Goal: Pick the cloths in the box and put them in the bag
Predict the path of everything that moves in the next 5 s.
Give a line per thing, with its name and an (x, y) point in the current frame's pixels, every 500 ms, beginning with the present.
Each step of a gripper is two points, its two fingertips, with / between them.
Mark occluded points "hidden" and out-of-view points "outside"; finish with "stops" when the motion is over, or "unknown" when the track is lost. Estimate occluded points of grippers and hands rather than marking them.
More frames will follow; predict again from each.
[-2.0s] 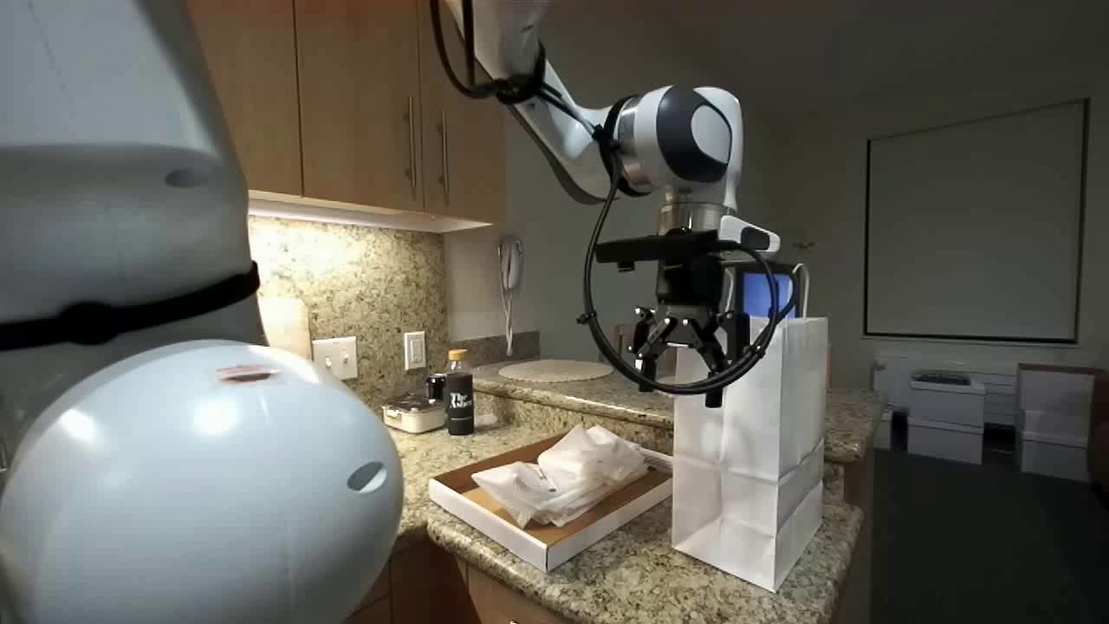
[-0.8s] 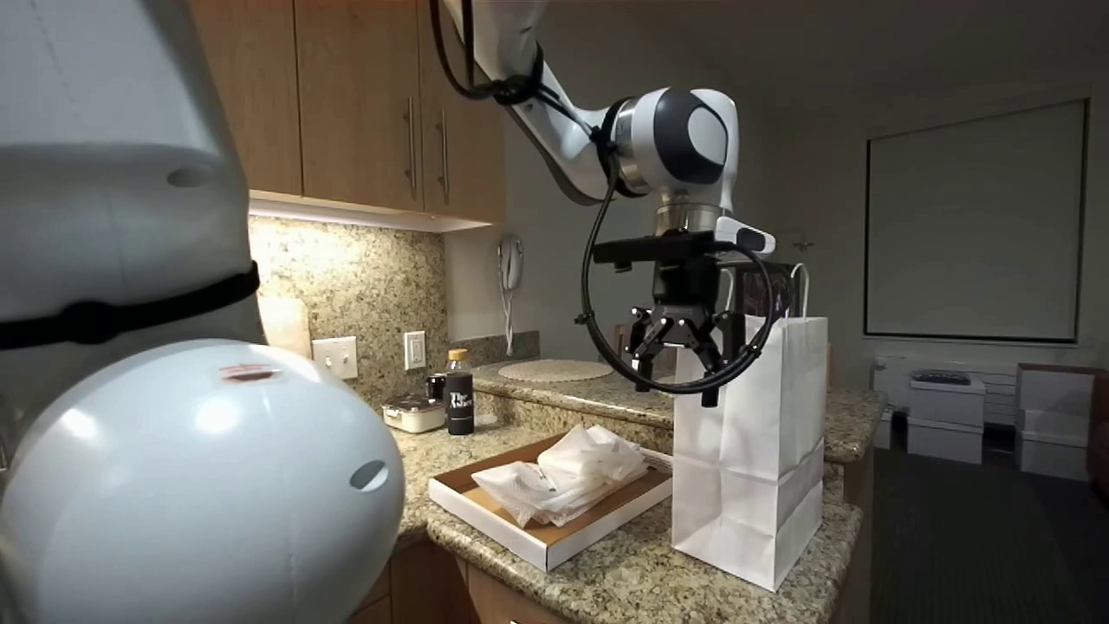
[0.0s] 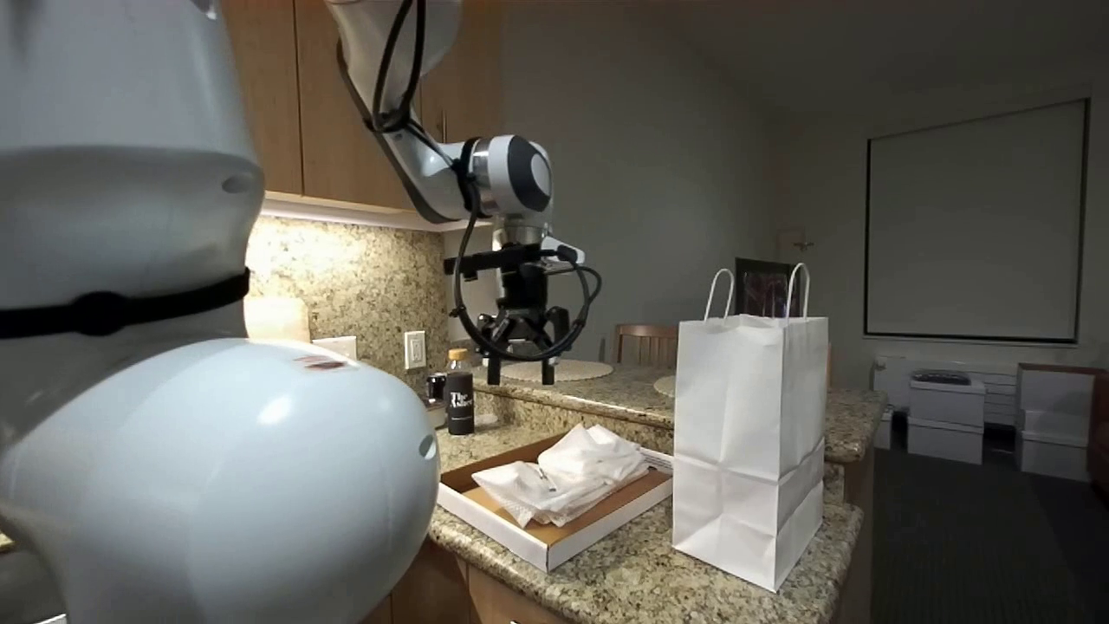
gripper: (550, 385)/(500, 386) (516, 393)/(476, 402) (510, 440)/(478, 444) (524, 473)/(496, 480) (530, 480)/(511, 487) (519, 495)/(514, 497) (521, 486)/(517, 486) (513, 449)/(508, 449) (508, 450)/(505, 450) (498, 474)/(478, 476) (535, 464)/(508, 476)

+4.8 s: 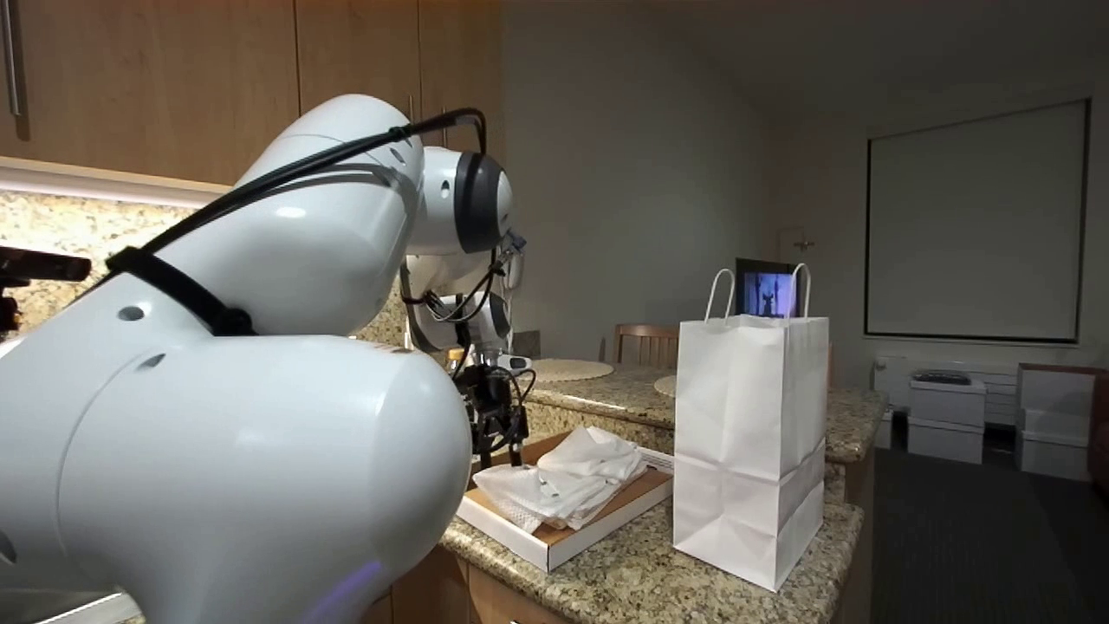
white mesh cloth: (539, 492) (543, 493) (555, 500) (561, 503) (557, 498) (551, 458) (546, 395) (541, 332) (571, 280) (603, 230) (656, 191)
gripper: (516, 466)/(490, 473) (556, 471)/(532, 485) (561, 485)/(545, 500) (550, 497)/(545, 503) (555, 497)/(553, 500) (531, 453)/(529, 455) (529, 388)/(526, 390) (543, 309)/(540, 310) (585, 236)/(582, 238) (593, 222)/(590, 223) (661, 145)/(658, 146)

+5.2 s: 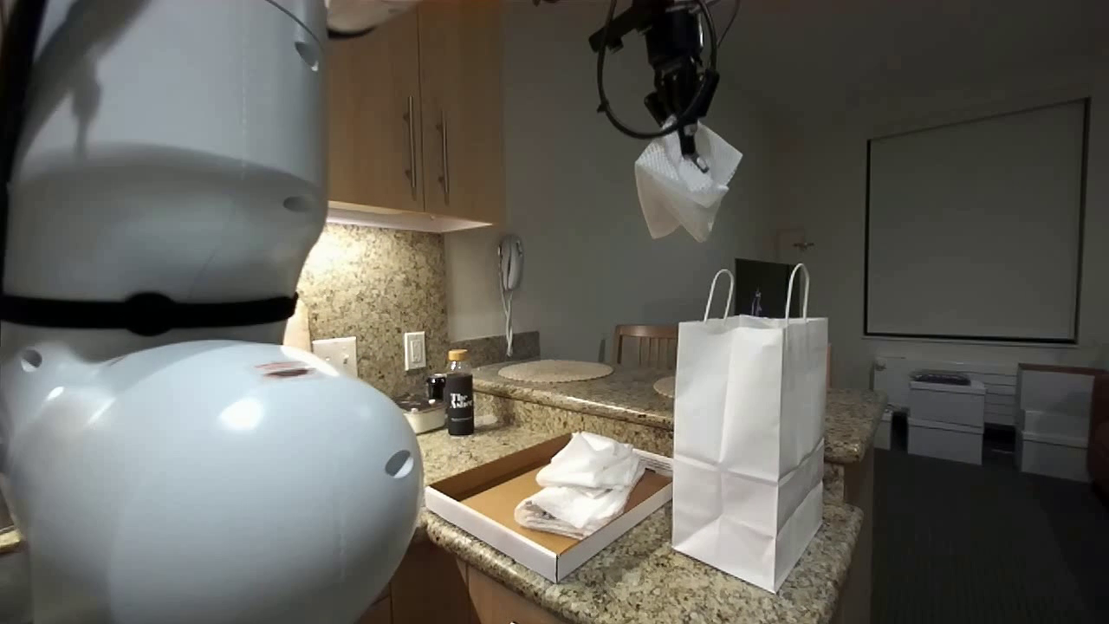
white mesh cloth: (684, 180) (749, 198) (782, 213) (760, 259) (724, 292) (717, 309) (712, 322) hidden hidden hidden hidden
gripper: (689, 154)/(686, 155) (746, 178)/(744, 178) (774, 194)/(772, 194) (759, 237)/(757, 238) (718, 276)/(716, 277) (721, 296)/(715, 299) (725, 273)/(707, 281) (714, 185)/(690, 193) (594, 196)/(569, 203) (540, 286)/(520, 293) (550, 366)/(534, 372)

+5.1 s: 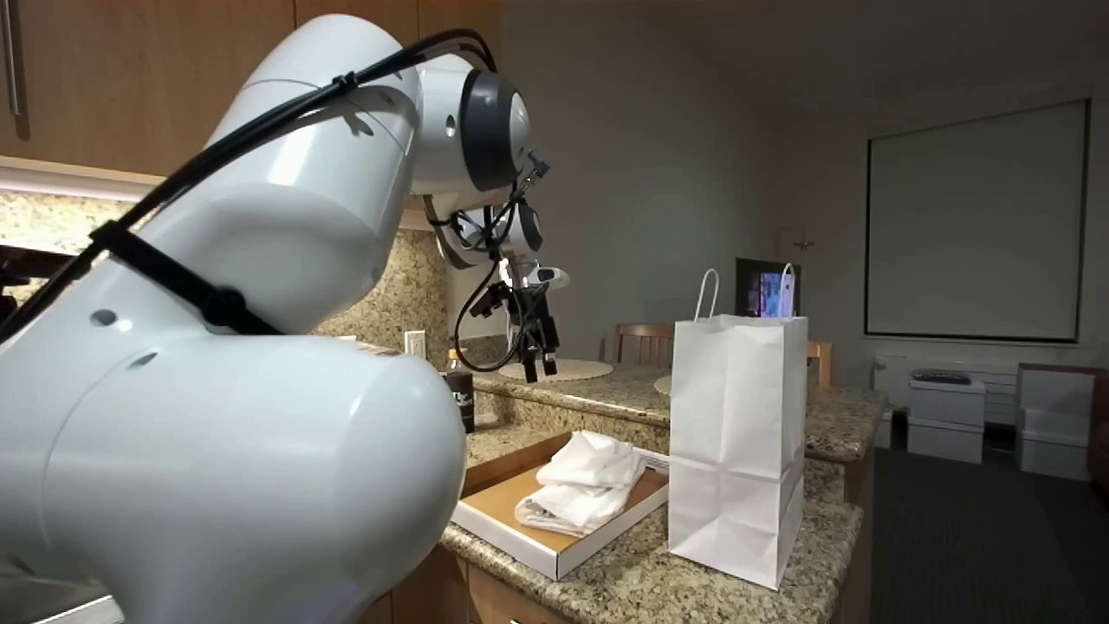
crumpled white cloth: (593, 461) (593, 461) (593, 461) (593, 461) (593, 461) (594, 462) (600, 465) stops
gripper: (551, 375)/(534, 382) (554, 420)/(537, 431) (559, 434)/(542, 446) (552, 424)/(536, 434) (558, 437)/(539, 445) (585, 446)/(567, 455) (603, 452)/(586, 464) (605, 443)/(591, 458) (608, 463)/(595, 480) (609, 472)/(604, 479) (605, 468)/(603, 471)

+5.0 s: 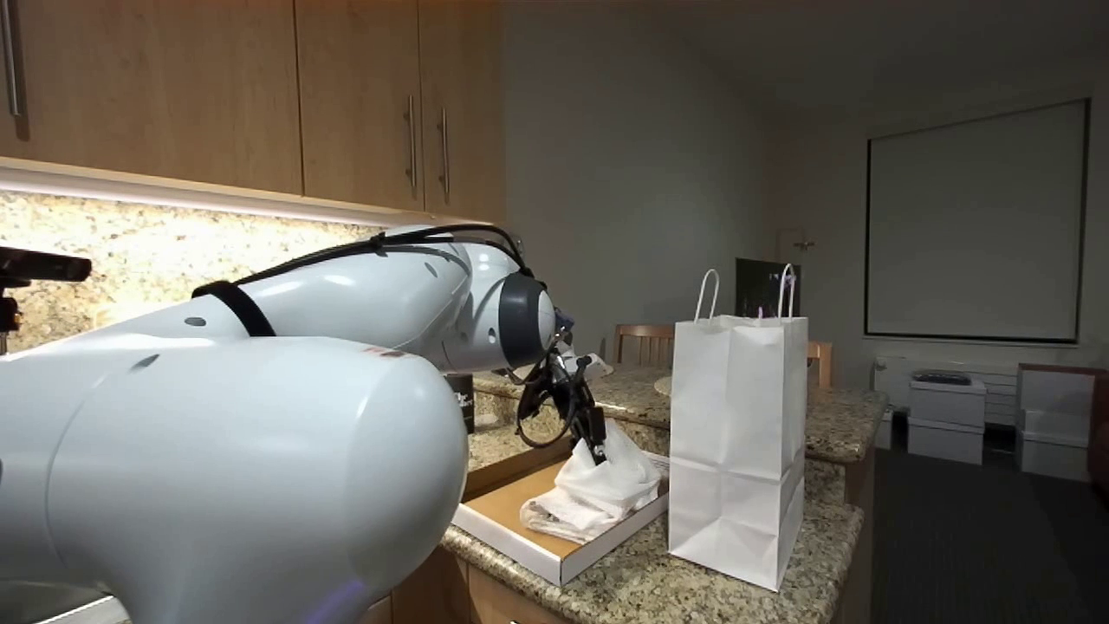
crumpled white cloth: (608, 466) (597, 411) (586, 320) (617, 244) (695, 236) (751, 283) (750, 271) (738, 231) (736, 230) (735, 254) (731, 277)
gripper: (605, 468)/(603, 471) (593, 405)/(591, 408) (579, 311)/(576, 314) (615, 227)/(610, 231) (695, 221)/(689, 224) (759, 277)/(751, 279) (745, 259)/(738, 261) (737, 213)/(730, 214) (742, 200)/(734, 201) (738, 239)/(730, 240) (738, 259)/(724, 260)

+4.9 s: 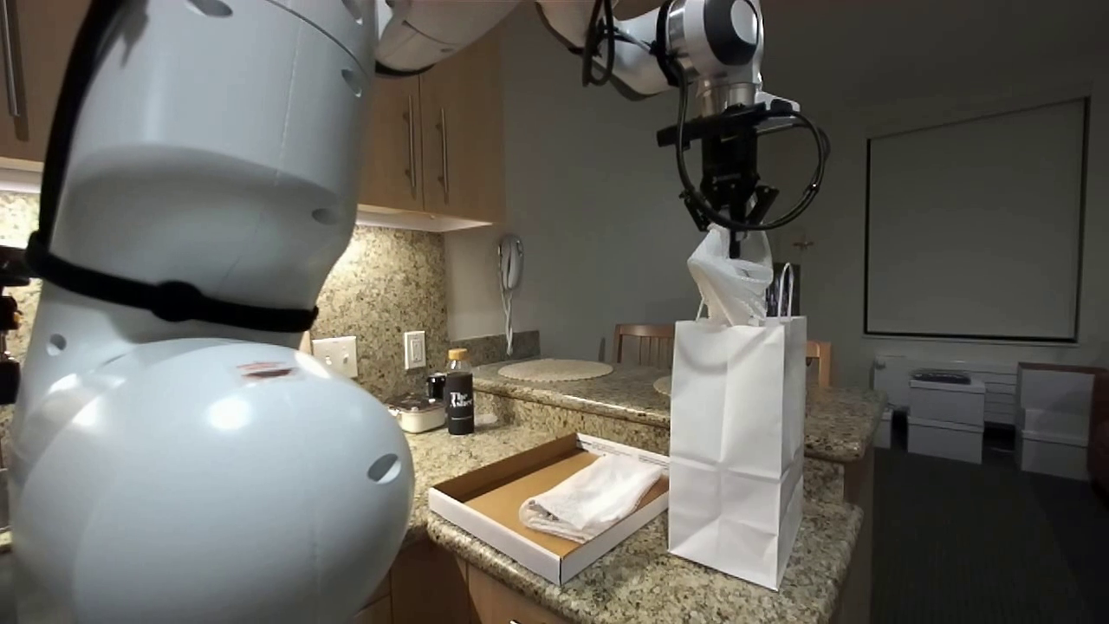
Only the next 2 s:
gripper: (735, 259)/(727, 259) (749, 255)/(714, 257) (745, 241)/(691, 246) (651, 243)/(604, 254) (569, 264)/(527, 275)

